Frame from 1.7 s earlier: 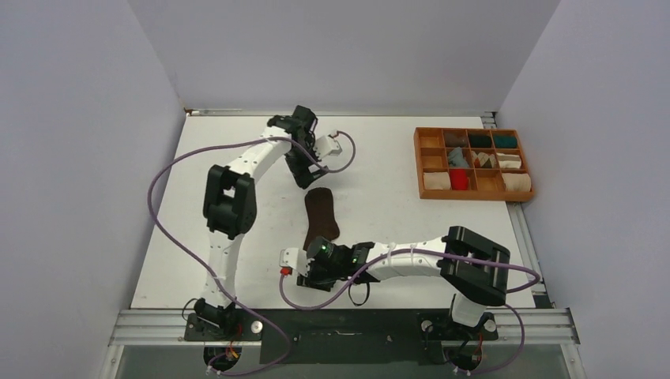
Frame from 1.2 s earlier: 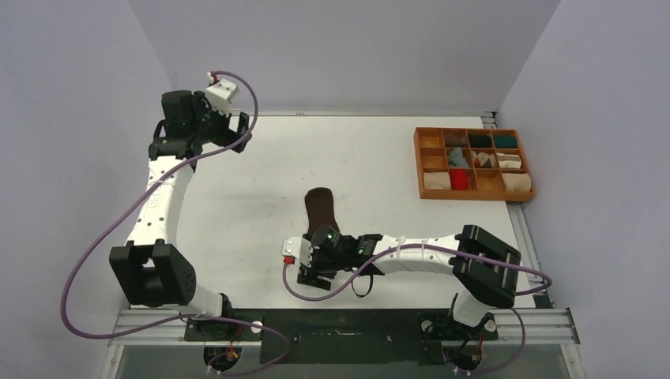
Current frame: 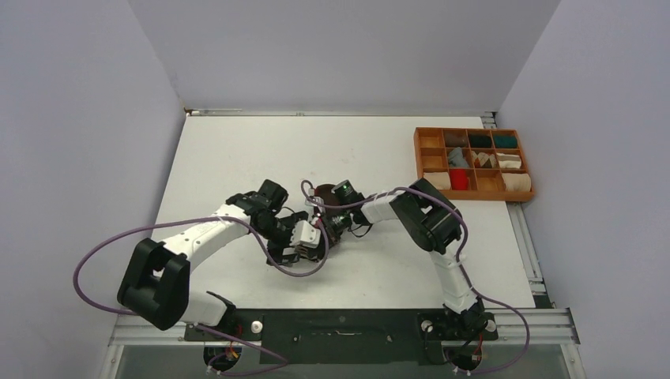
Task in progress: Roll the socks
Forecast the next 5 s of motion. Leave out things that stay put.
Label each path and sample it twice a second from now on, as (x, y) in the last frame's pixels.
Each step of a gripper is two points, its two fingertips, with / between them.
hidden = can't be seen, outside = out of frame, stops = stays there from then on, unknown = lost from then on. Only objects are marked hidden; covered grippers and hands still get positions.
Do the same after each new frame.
dark brown socks: (322, 220) (320, 221) (317, 223) (309, 220) (302, 214) (303, 210) (305, 209) stops
robot's left gripper: (298, 237)/(292, 265) (304, 249)/(303, 251) (298, 258)/(298, 260) (304, 262)/(304, 264) (301, 247)/(302, 249) (303, 243)/(303, 244) (305, 240)/(306, 240) (305, 240)/(306, 241) (295, 212)/(299, 220) (302, 229)/(301, 246) (306, 232)/(305, 239)
robot's right gripper: (309, 255)/(310, 255) (311, 252)/(312, 252) (329, 225)/(338, 223) (317, 219)/(319, 218) (310, 213)/(315, 211) (326, 216)/(339, 208) (319, 258)/(319, 229) (309, 244)/(308, 232) (310, 241)/(311, 238) stops

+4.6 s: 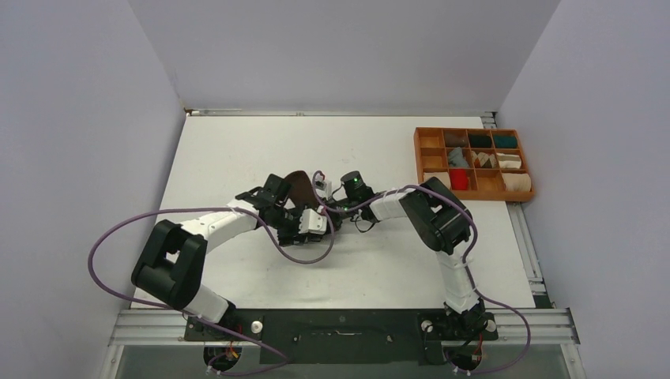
robot's left gripper: (305, 226)/(303, 243) (305, 234)/(305, 238) (302, 236)/(302, 238) (302, 239)/(302, 241) (305, 240)/(305, 241) (309, 244)/(309, 246) (307, 235)/(308, 242) (306, 220)/(306, 237) (314, 229)/(311, 243) (311, 232)/(310, 235) (307, 235)/(306, 237)
robot's right gripper: (309, 238)/(310, 237) (309, 238)/(310, 237) (320, 239)/(325, 236) (328, 254)/(333, 234) (312, 254)/(313, 233) (311, 247)/(311, 240) (312, 245)/(313, 240) (314, 239)/(316, 236) (314, 239)/(316, 237) (324, 225)/(330, 221) (325, 214)/(334, 209)

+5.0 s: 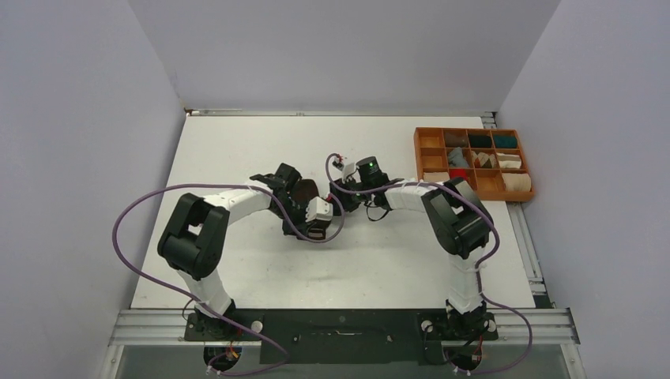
dark brown socks: (310, 210) (309, 215) (309, 222) (311, 224) (311, 222) (310, 219) (306, 213) stops
robot's left gripper: (307, 235)/(306, 237) (306, 240)/(306, 242) (306, 238)/(306, 239) (306, 238)/(306, 238) (305, 238)/(306, 239) (292, 221)/(295, 229) (304, 220)/(303, 239) (306, 231)/(306, 233) stops
robot's right gripper: (324, 213)/(332, 209) (318, 207)/(320, 206) (323, 213)/(332, 208) (325, 256)/(329, 228) (313, 238)/(313, 231) (314, 239)/(315, 234) (312, 236)/(313, 234) (311, 237)/(314, 234) (330, 231)/(337, 223) (312, 242)/(314, 213) (314, 233)/(314, 228)

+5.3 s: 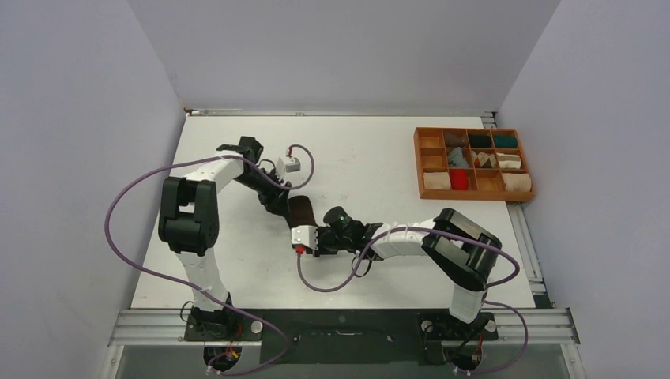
robot's left gripper: (285, 207)/(290, 216) (282, 208)/(289, 214) (290, 210)/(291, 211) (288, 198)/(289, 199) (284, 176)/(294, 187) (300, 213)/(300, 232) (302, 230)/(302, 233) (292, 224)/(292, 227) (297, 233)/(297, 235) (297, 234)/(297, 237) (293, 210)/(294, 226)
robot's right gripper: (312, 246)/(311, 241) (306, 251)/(307, 245) (300, 250)/(300, 245) (302, 242)/(303, 238) (304, 237)/(305, 235) (306, 235)/(308, 235) (305, 234)/(308, 234) (320, 233)/(327, 221) (305, 247)/(304, 215) (302, 238)/(301, 230) (306, 247)/(306, 243)

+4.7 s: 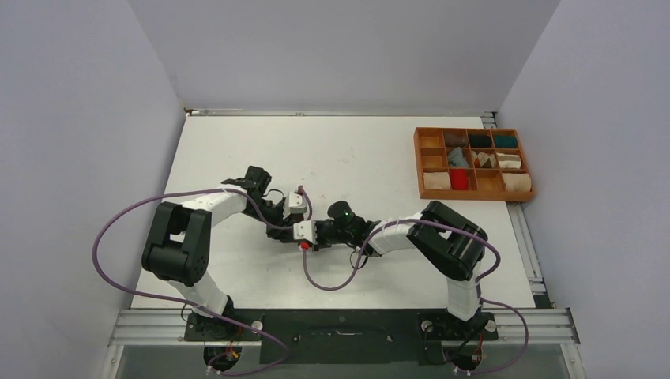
robot's left gripper: (297, 232)/(297, 239) (285, 198)/(291, 214) (283, 213)/(292, 225) (298, 221)/(299, 222) (302, 214)/(303, 215) (291, 180)/(301, 194) (299, 231)/(298, 251) (300, 242)/(300, 246) (301, 240)/(301, 244) (302, 243)/(302, 245) (300, 247)/(301, 249)
robot's right gripper: (302, 238)/(302, 234) (306, 252)/(306, 247) (305, 254)/(305, 249) (303, 254)/(303, 249) (303, 257)/(303, 252) (303, 251)/(304, 249) (303, 248)/(304, 247) (305, 247)/(308, 246) (326, 243)/(334, 237) (312, 258)/(312, 228) (304, 245)/(303, 237)

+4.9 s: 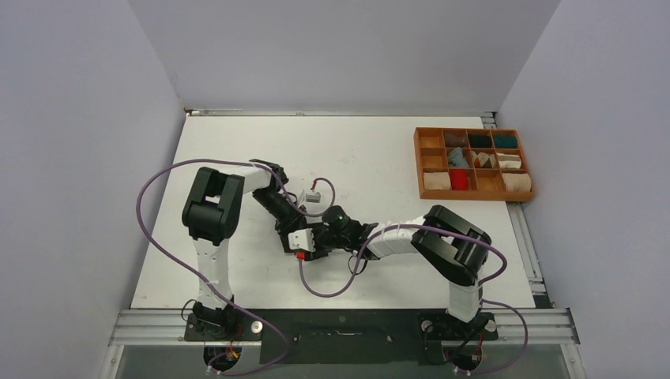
dark brown socks: (300, 237) (298, 238) (297, 241) (297, 237) (297, 229) (300, 228) (301, 233) (311, 229) (389, 166) (429, 150) (430, 157)
robot's left gripper: (301, 246)/(301, 248) (293, 234)/(294, 243) (280, 224)/(281, 240) (292, 239)/(289, 257) (289, 232)/(290, 235) (303, 235)/(304, 236) (303, 238)/(304, 238) (296, 224)/(300, 228) (265, 192)/(273, 199) (263, 197)/(271, 204) (263, 197)/(271, 204)
robot's right gripper: (304, 247)/(302, 234) (306, 248)/(306, 242) (297, 255)/(298, 250) (299, 249)/(301, 248) (318, 237)/(327, 229) (316, 256)/(316, 224) (302, 246)/(297, 218) (304, 238)/(303, 231) (380, 165)/(385, 162) (434, 154)/(441, 154) (422, 161)/(429, 161)

